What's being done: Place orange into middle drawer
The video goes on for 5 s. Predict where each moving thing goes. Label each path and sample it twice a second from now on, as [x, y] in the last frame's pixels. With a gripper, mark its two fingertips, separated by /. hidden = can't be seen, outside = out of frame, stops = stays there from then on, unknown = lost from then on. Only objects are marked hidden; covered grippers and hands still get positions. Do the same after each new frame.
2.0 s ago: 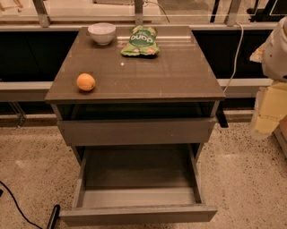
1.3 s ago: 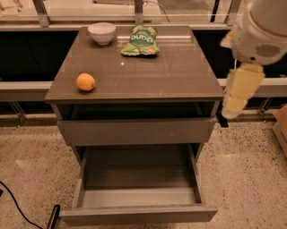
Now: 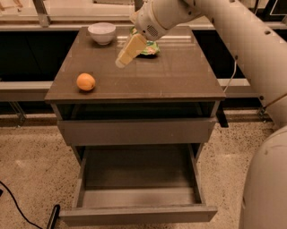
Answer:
orange: [86, 82] [86, 82] [86, 82] [86, 82] [86, 82] [85, 82] [84, 78] [83, 77] [83, 69] [85, 59] [92, 50]
robot gripper with yellow fingers: [119, 65]/[130, 18] [116, 69]/[127, 23] [106, 76]/[117, 31] [91, 85]/[103, 41] [77, 94]/[88, 53] [75, 93]/[85, 56] [73, 85]/[79, 64] [72, 81]/[75, 68] [71, 74]/[74, 60] [73, 63]/[76, 49] [79, 54]/[85, 38]

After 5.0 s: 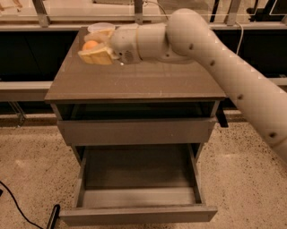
orange: [92, 50] [112, 84] [131, 119] [131, 127] [135, 144] [138, 158] [140, 170] [142, 174] [143, 177] [145, 179] [148, 181]
robot gripper with yellow fingers: [79, 54]/[85, 38] [100, 88]/[105, 73] [120, 123]/[126, 108] [121, 131]/[125, 117] [127, 148]/[128, 134] [131, 164]/[131, 149] [134, 176]/[134, 162] [135, 179]/[136, 165] [136, 182]/[137, 169] [138, 184]/[139, 171] [141, 185]/[142, 173]

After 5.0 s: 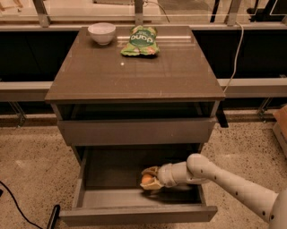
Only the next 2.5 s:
robot gripper with yellow fingers: [141, 185]/[142, 173] [141, 186]/[143, 174] [141, 191]/[143, 174] [144, 199]/[146, 166] [144, 198]/[147, 166] [152, 201]/[157, 165]

